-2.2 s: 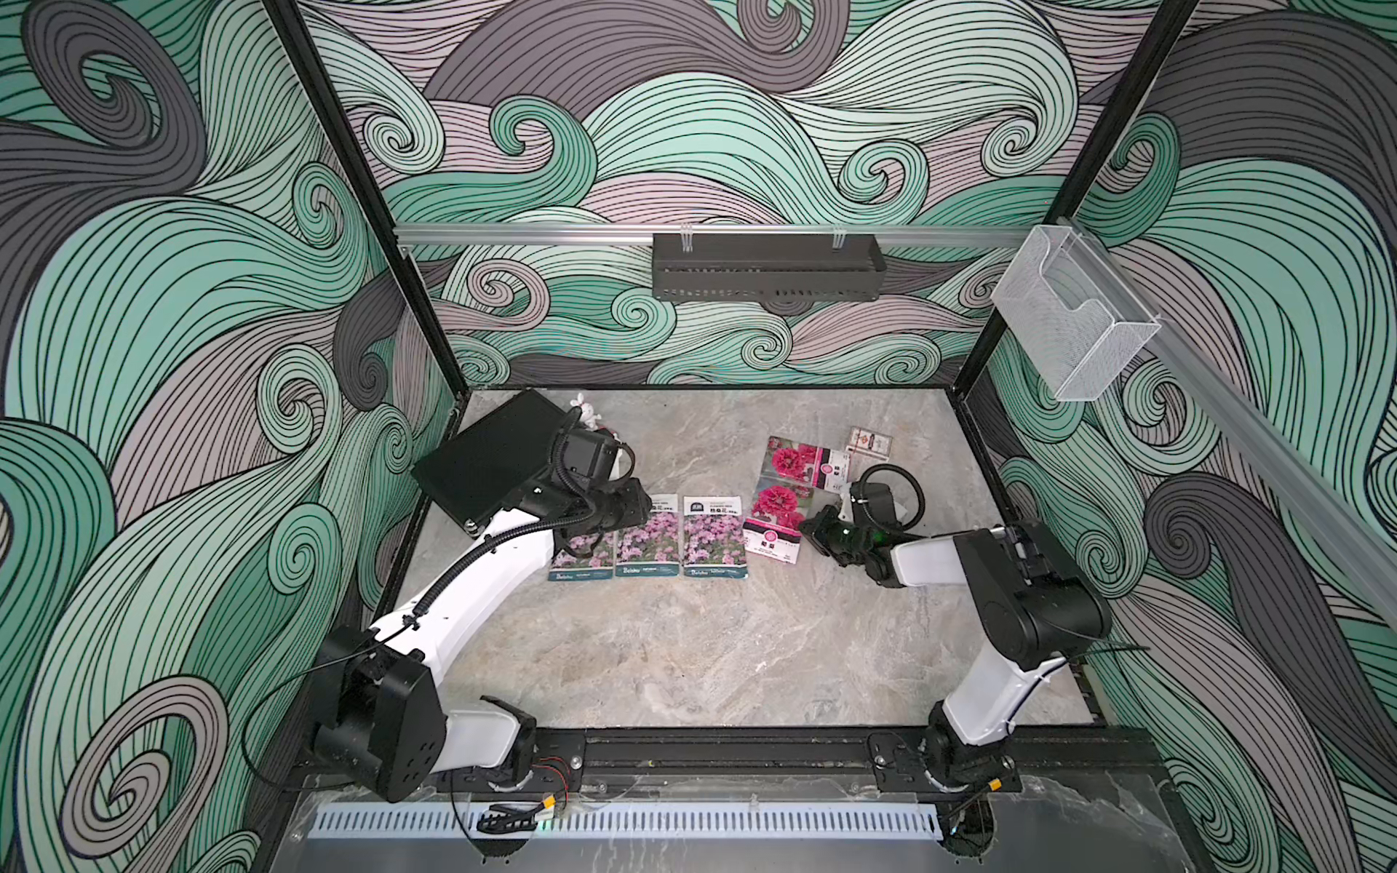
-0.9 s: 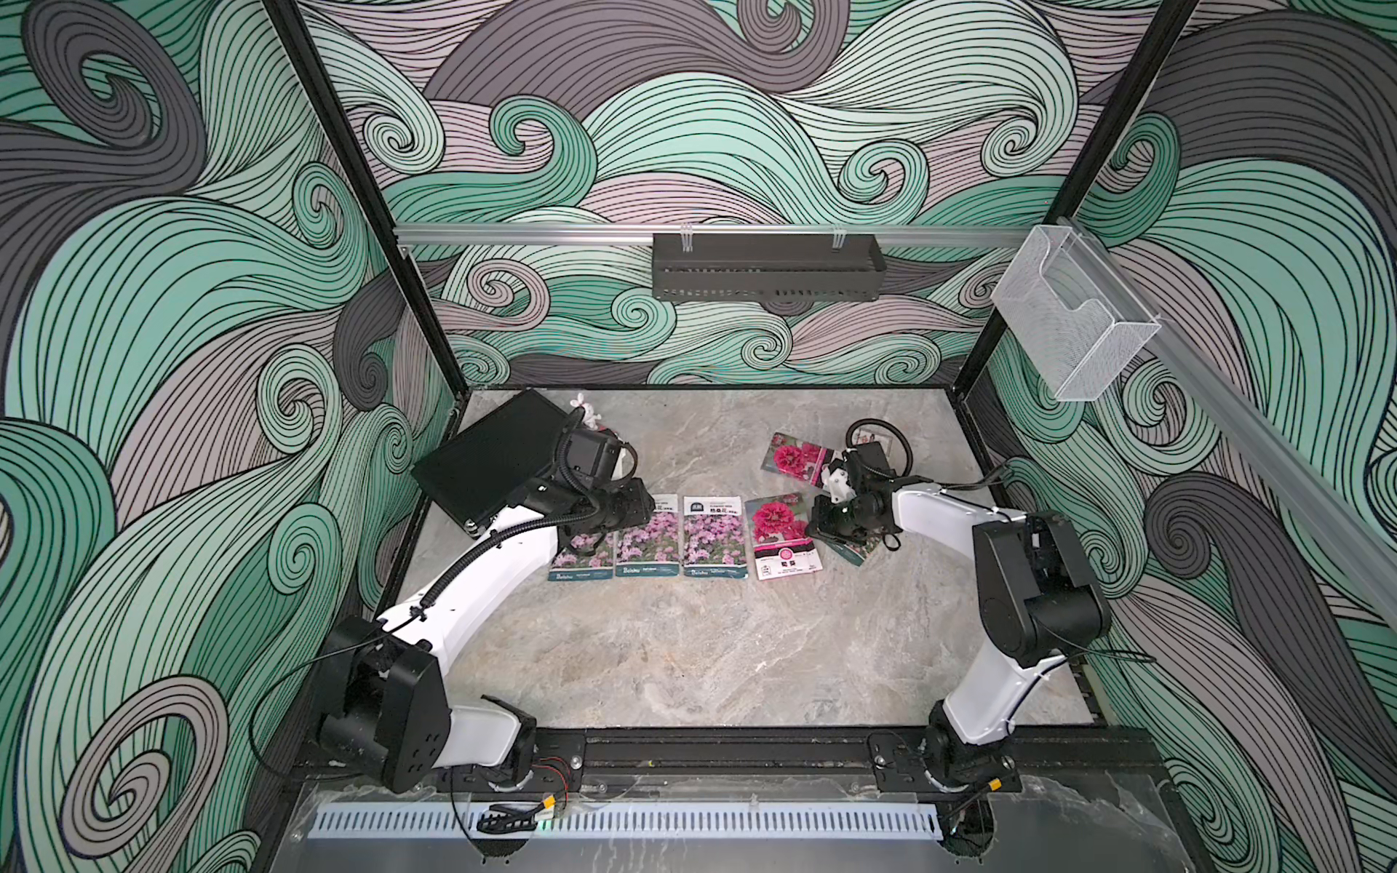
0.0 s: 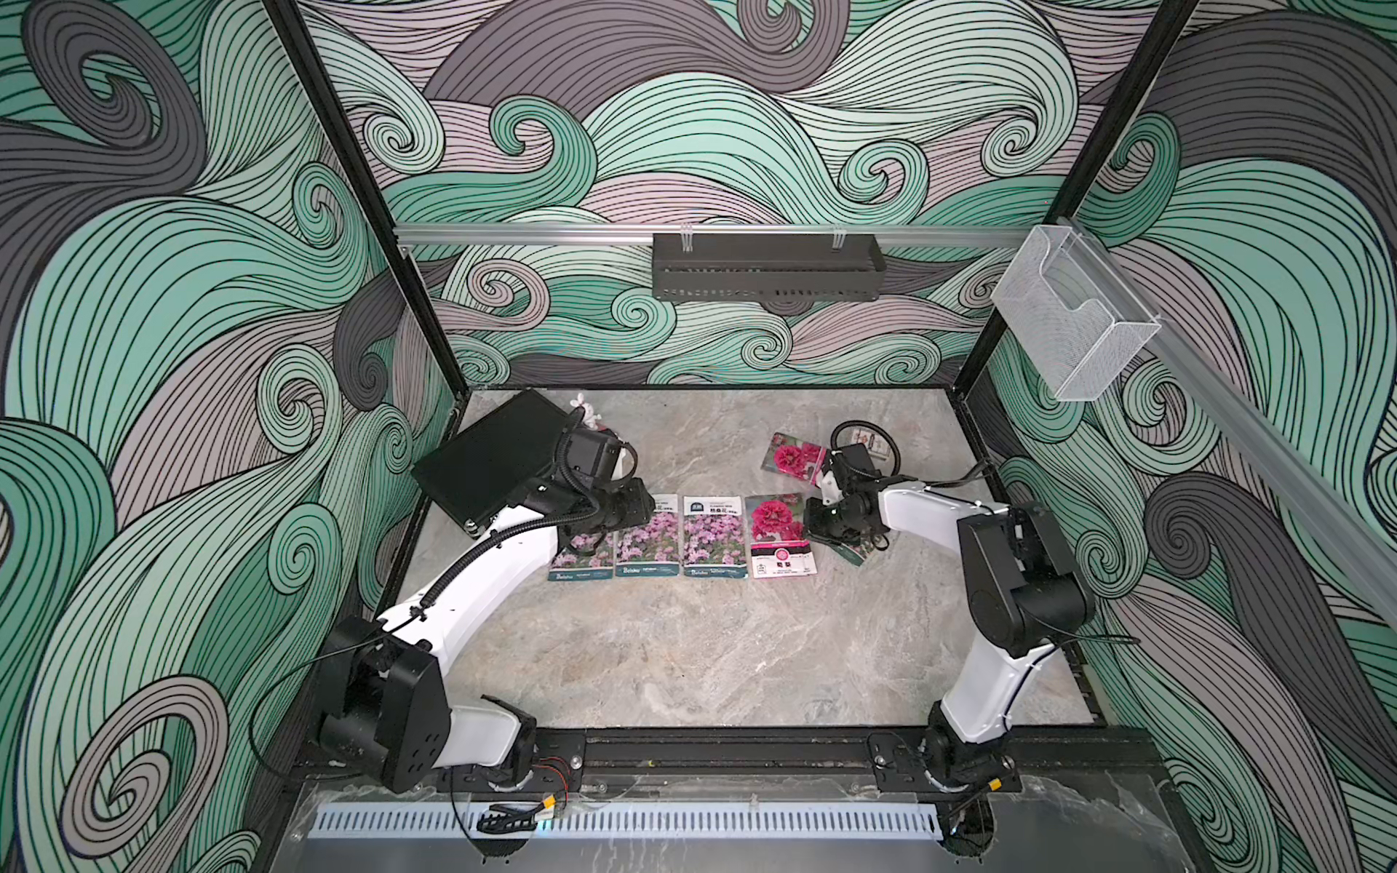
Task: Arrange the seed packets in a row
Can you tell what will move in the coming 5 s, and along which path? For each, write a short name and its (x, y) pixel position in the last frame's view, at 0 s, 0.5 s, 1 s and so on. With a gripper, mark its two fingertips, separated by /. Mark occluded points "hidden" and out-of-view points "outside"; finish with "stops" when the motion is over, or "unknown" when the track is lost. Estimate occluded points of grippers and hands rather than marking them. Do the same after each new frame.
red flower seed packet: (806, 463) (806, 463) (806, 463) (806, 463) (806, 463) (807, 463) (809, 464) (813, 468) (827, 485) (842, 501) (845, 504)
green seed packet with small mixed flowers: (860, 526) (860, 526) (860, 526) (876, 533) (917, 548) stops
robot's right gripper: (802, 533)/(805, 535) (800, 511)/(828, 518) (802, 508)/(828, 519) (816, 511)/(842, 525) (870, 525)/(901, 542) (814, 447)/(842, 456) (806, 455)/(834, 463) (812, 486)/(841, 495) (819, 517)/(849, 536) (834, 455)/(863, 470) (849, 460)/(879, 471)

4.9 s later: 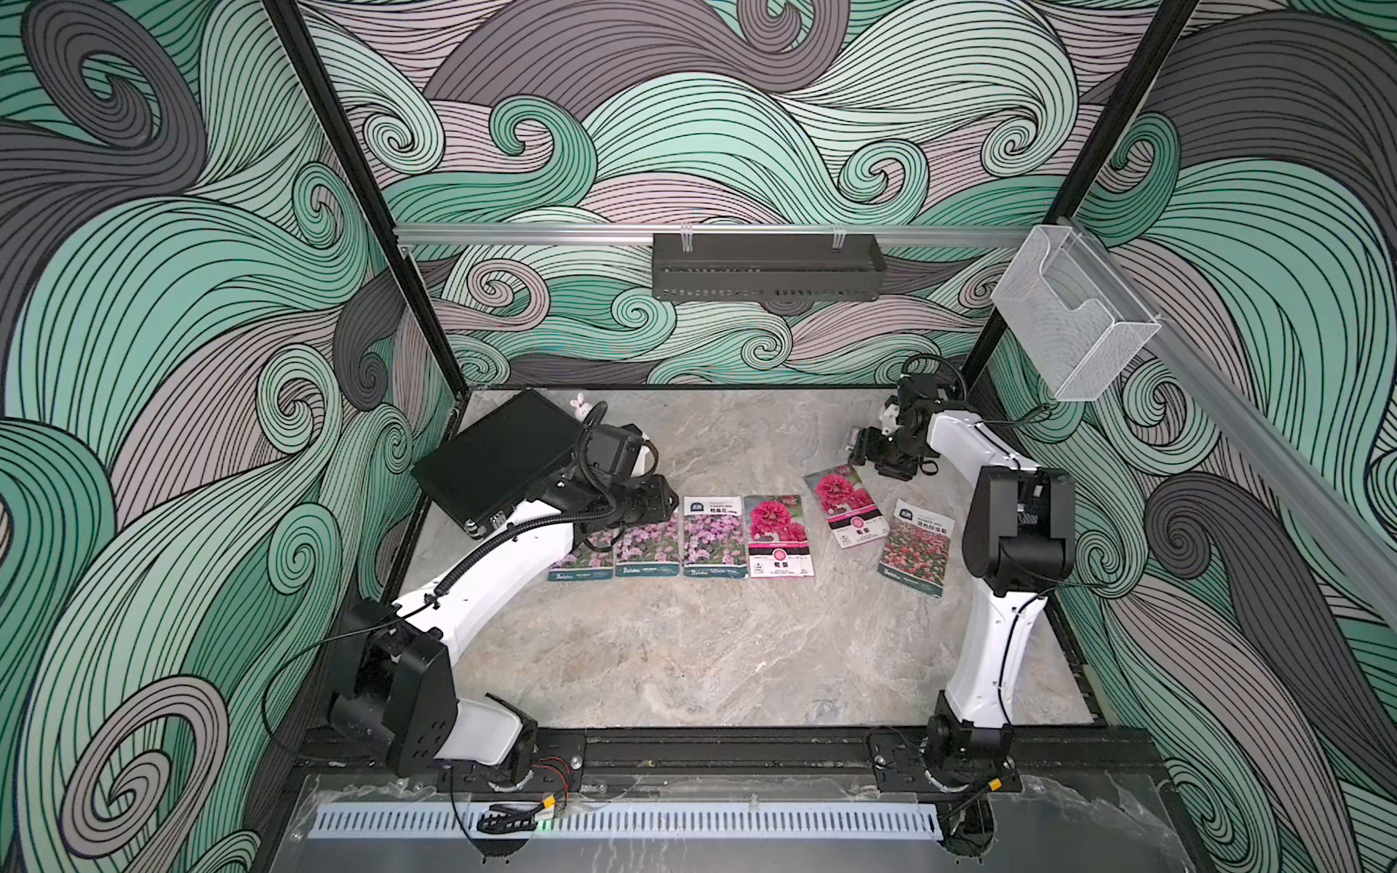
robot's right gripper: (849, 460)/(878, 471) (842, 468)/(871, 479) (832, 478)/(861, 487) (837, 503)/(867, 511) (830, 452)/(860, 460) (810, 453)/(836, 462) (808, 465)/(834, 473) (810, 474)/(837, 482) (793, 462)/(819, 469) (785, 472)/(811, 479) (785, 482)/(811, 489)

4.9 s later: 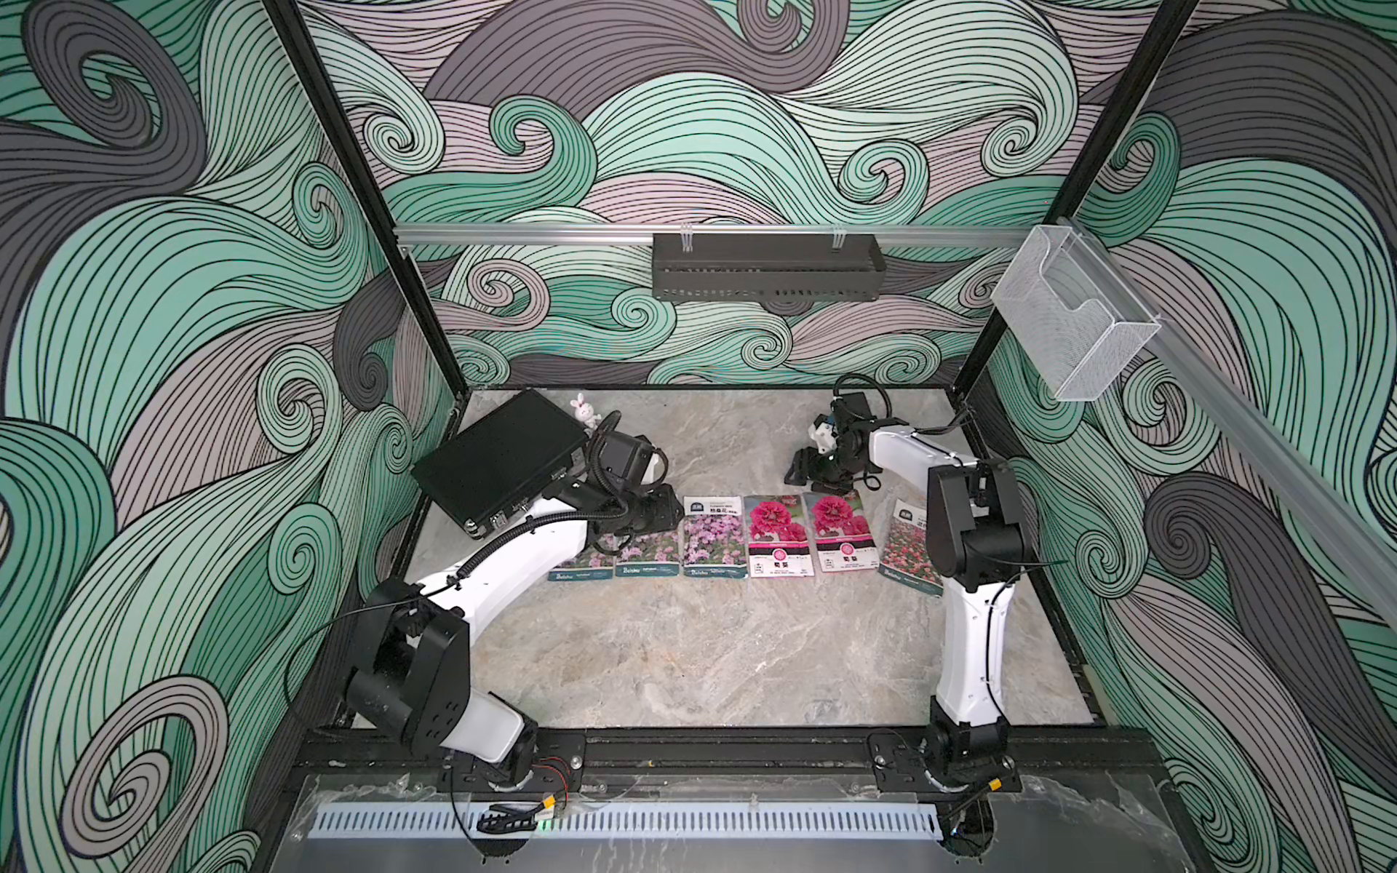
robot's left gripper: (665, 517)/(683, 513) (665, 517)/(684, 513) (737, 487)/(755, 486) (819, 519)/(837, 522) (798, 545)/(816, 550) (776, 545)/(794, 550) (763, 548)/(782, 554) (761, 548)/(780, 554) stops
robot's right gripper: (785, 481)/(811, 488) (789, 474)/(815, 485) (886, 480)/(914, 504) (924, 543)/(952, 576) (914, 540)/(944, 569) (914, 543)/(949, 570) (914, 534)/(952, 555) (906, 535)/(946, 549) (903, 523)/(943, 529) (903, 511)/(943, 508) (910, 453)/(957, 460)

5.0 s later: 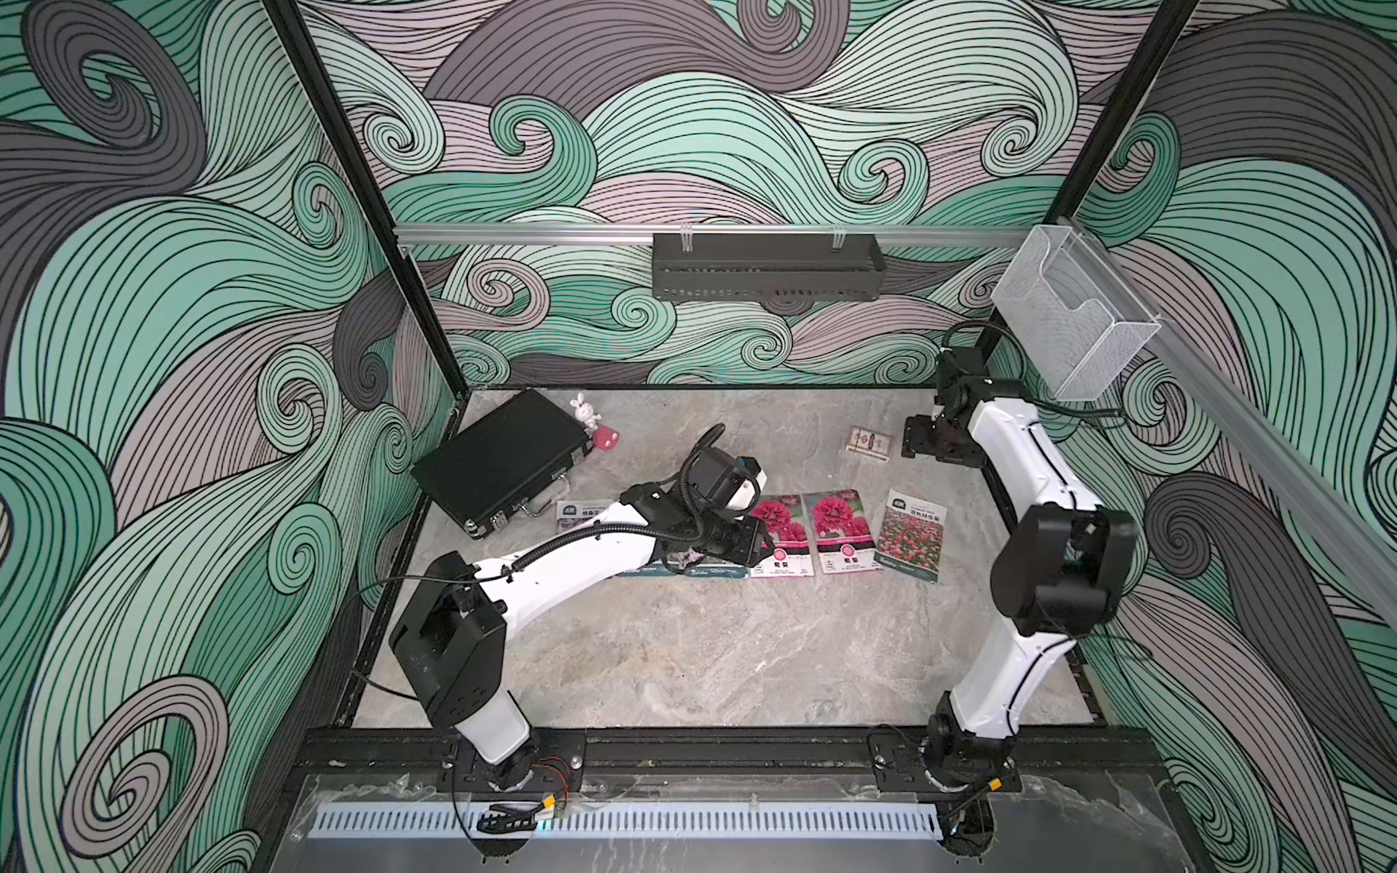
robot's left gripper: (752, 545)/(771, 550) (747, 544)/(766, 549) (746, 548)/(765, 552) (746, 547)/(765, 551) (743, 544)/(762, 548) (741, 544)/(760, 548) (736, 544)/(755, 547) (681, 500)/(700, 499) (550, 479)/(571, 472) (513, 501)/(538, 493) (525, 501)/(548, 493)
robot's right gripper: (910, 453)/(957, 460) (891, 541)/(926, 578) (901, 552)/(926, 595) (910, 545)/(932, 588) (912, 529)/(936, 569) (915, 528)/(944, 566) (869, 452)/(904, 477) (829, 454)/(870, 469) (870, 467)/(917, 478) (866, 458)/(906, 471) (839, 462)/(871, 480)

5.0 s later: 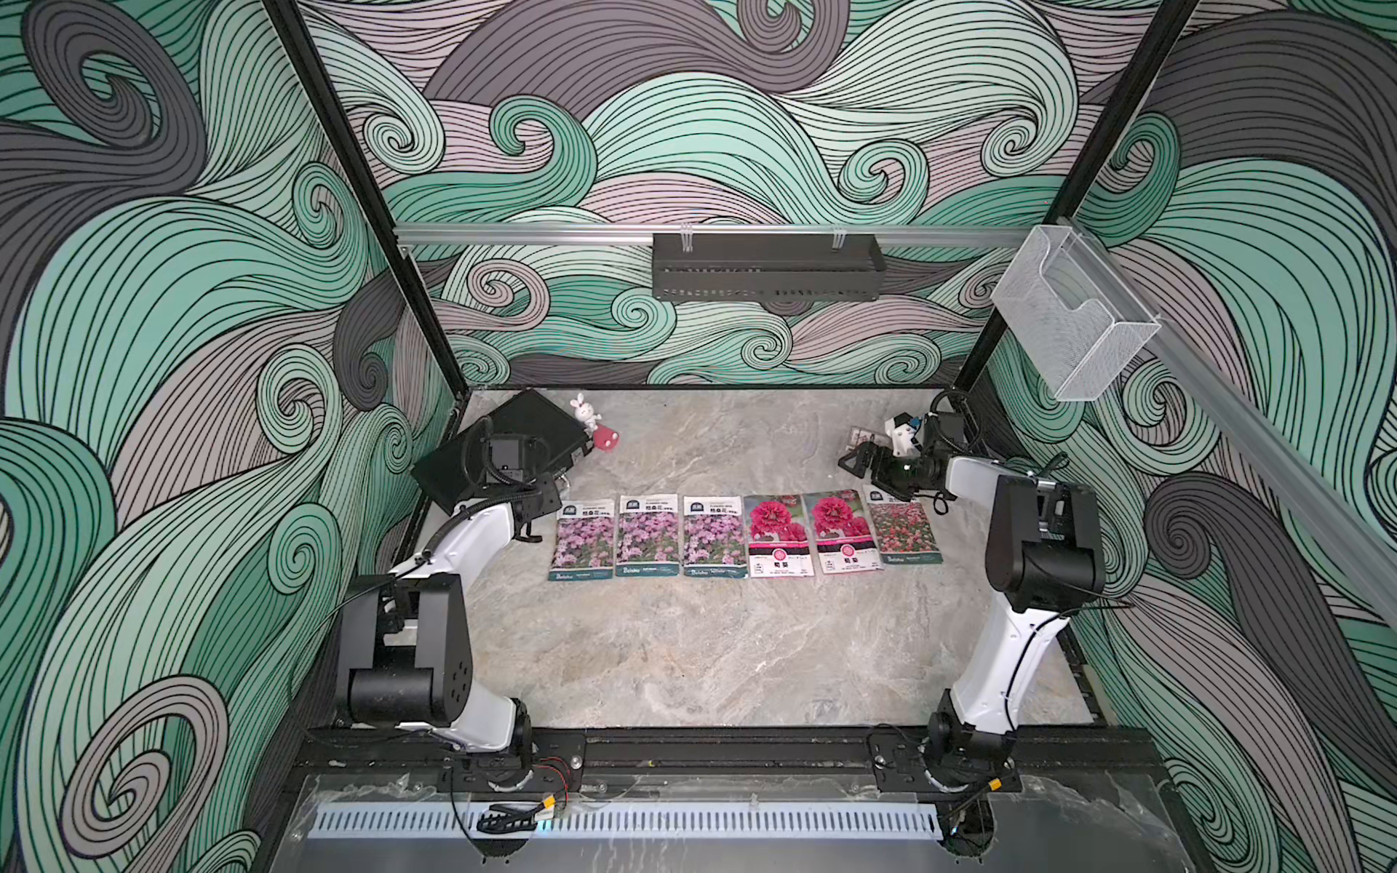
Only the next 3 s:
robot's right gripper: (839, 462)/(871, 480) (835, 467)/(867, 485) (833, 468)/(865, 485) (832, 474)/(866, 493) (836, 469)/(871, 487) (864, 489)/(909, 499) (861, 508)/(911, 510)

